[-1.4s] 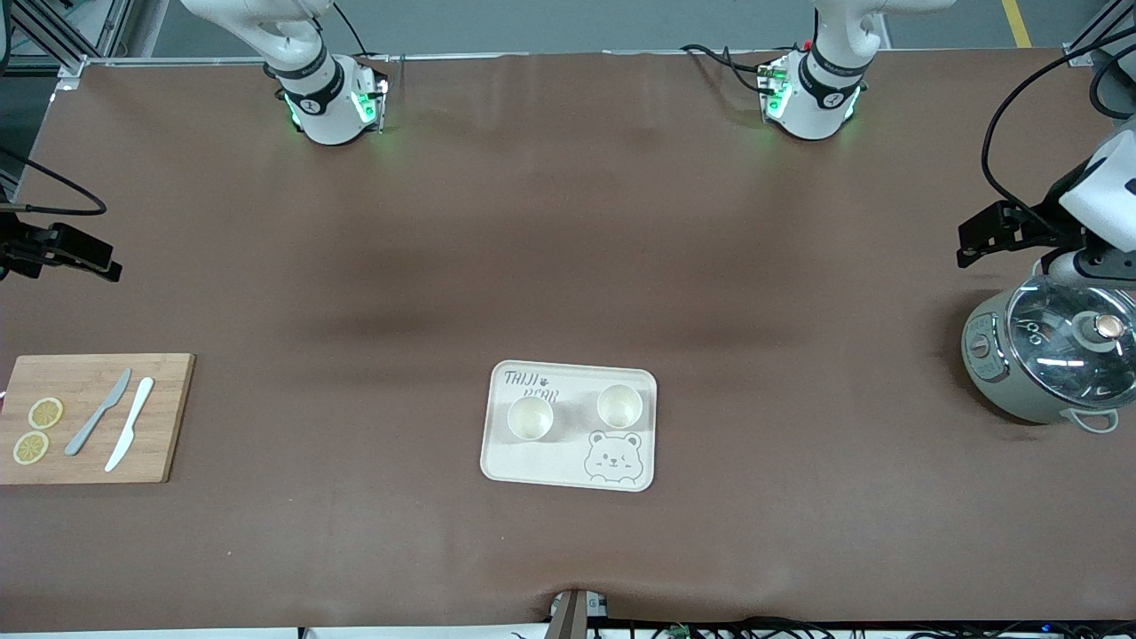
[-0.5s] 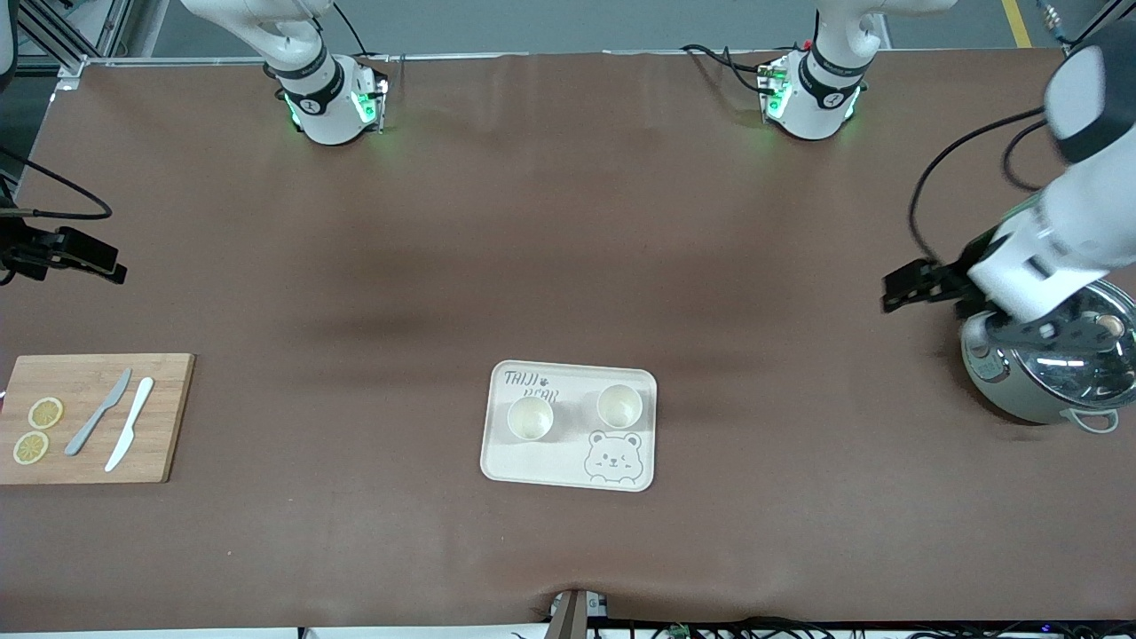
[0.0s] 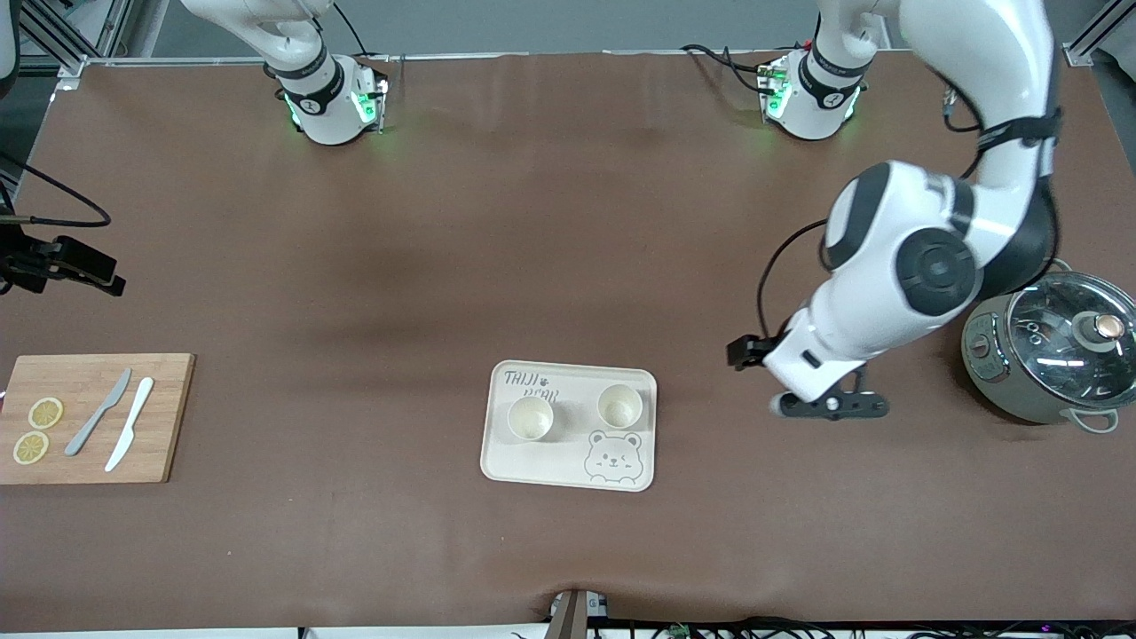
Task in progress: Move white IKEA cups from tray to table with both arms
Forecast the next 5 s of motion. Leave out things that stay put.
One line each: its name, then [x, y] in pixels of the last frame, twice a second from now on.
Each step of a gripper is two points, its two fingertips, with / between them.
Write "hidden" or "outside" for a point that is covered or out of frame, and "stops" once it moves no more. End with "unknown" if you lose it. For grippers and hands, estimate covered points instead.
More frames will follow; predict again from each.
white cup: [619, 406] [619, 406] [619, 406] [619, 406] [618, 407] [617, 408] [616, 410] [625, 407] [656, 385] [701, 353] [745, 324]
robot's left gripper: [739, 365]/[799, 366] [677, 407]/[732, 405] [677, 428]/[731, 425] [638, 409]/[689, 406] [625, 414]/[674, 409] [616, 416]/[657, 406] [623, 415]/[630, 412] [627, 413]/[629, 413] [668, 381]/[670, 380] [716, 360]/[718, 360] [763, 322]/[765, 322]
robot's right gripper: [49, 287]/[121, 289] [86, 293]/[150, 291] [220, 348]/[276, 352] [344, 368]/[399, 377] [423, 381]/[474, 393] [467, 381]/[517, 390] [488, 389]/[536, 398] [482, 399]/[530, 408] [482, 405]/[530, 413] [489, 406]/[536, 414] [495, 408]/[532, 415]

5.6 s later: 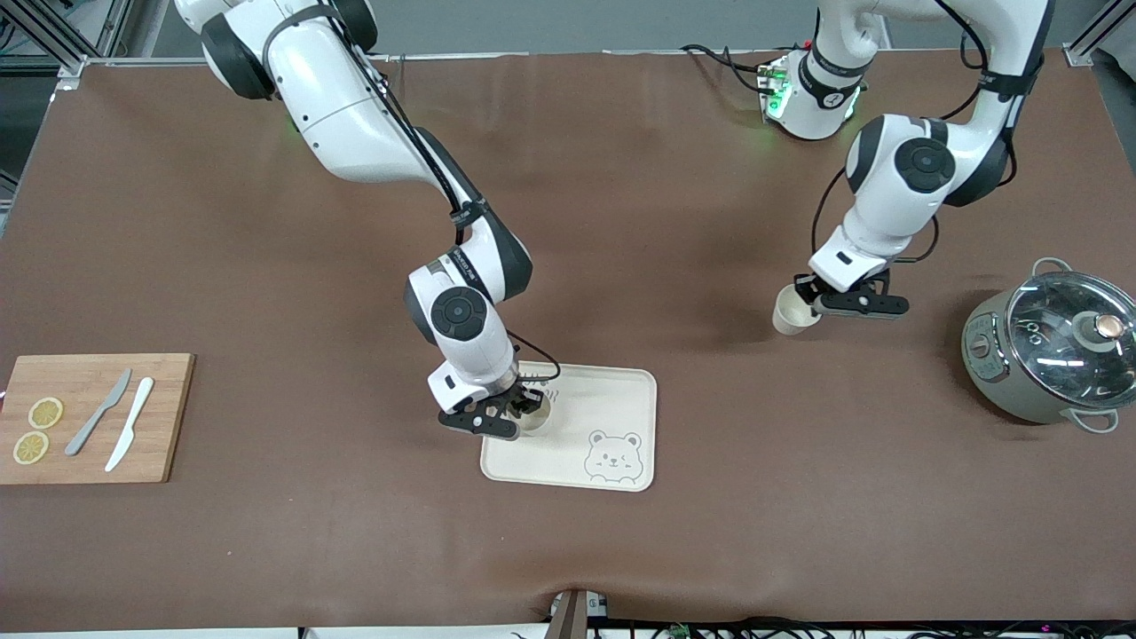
white cup: [529, 412] [527, 410] [526, 410] [494, 405] [413, 393] [303, 378] [252, 381] [258, 387] [268, 392] [274, 397] [280, 401]
robot's left gripper: [814, 313]/[816, 314] [824, 322]/[826, 322] [822, 330]/[824, 330] [822, 330]/[823, 331] [819, 331]/[820, 332] [807, 333]/[826, 334] [800, 322]/[849, 327] [825, 318]/[879, 323] [903, 360]/[963, 358] [986, 356]/[1053, 349] [979, 363]/[1043, 356]
robot's right gripper: [508, 412]/[520, 414] [513, 413]/[515, 413] [512, 413]/[514, 414] [483, 410]/[485, 410] [410, 390]/[412, 390] [284, 383]/[286, 383] [226, 390]/[228, 389] [243, 398]/[245, 398] [254, 406]/[256, 406] [263, 408]/[265, 408] [268, 410]/[270, 410]

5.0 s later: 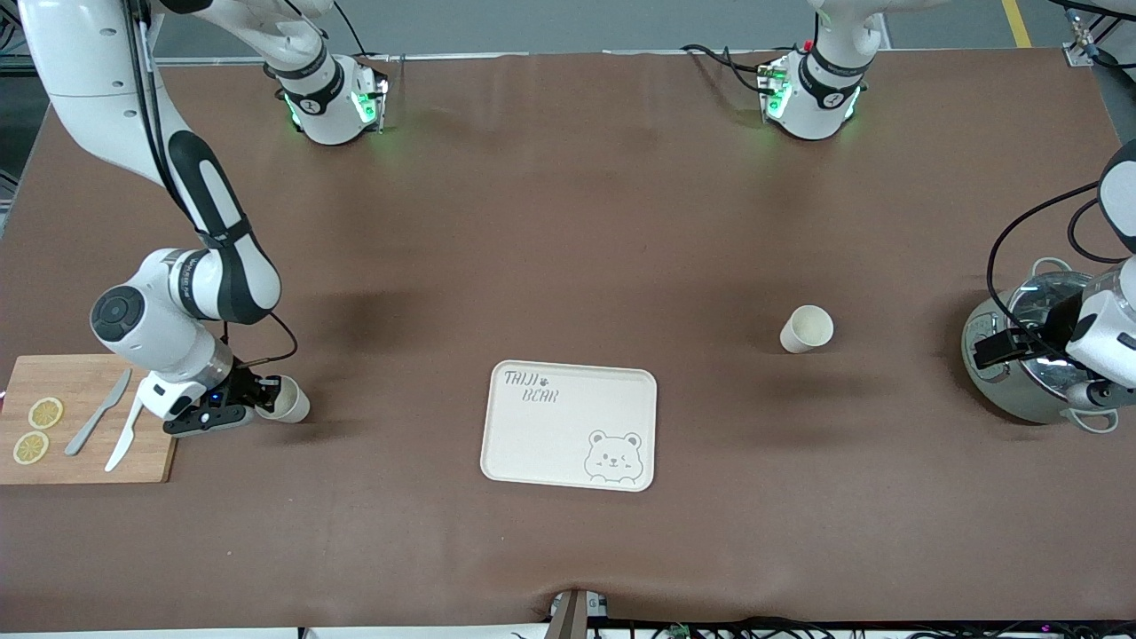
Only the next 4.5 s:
robot's left gripper: [979, 363]/[1043, 356] [973, 351]/[1037, 345] [987, 342]/[1051, 334] [969, 367]/[1030, 360] [955, 391]/[1019, 387] [911, 389]/[978, 393] [914, 363]/[984, 372] [936, 285]/[1012, 294] [908, 230]/[987, 238] [909, 229]/[987, 239]
robot's right gripper: [268, 410]/[270, 410] [268, 411]/[273, 410] [249, 413]/[288, 405] [236, 414]/[283, 404] [202, 410]/[253, 398] [127, 374]/[185, 360] [25, 259]/[99, 245] outside/[78, 215] [49, 267]/[123, 262] [44, 270]/[119, 266]

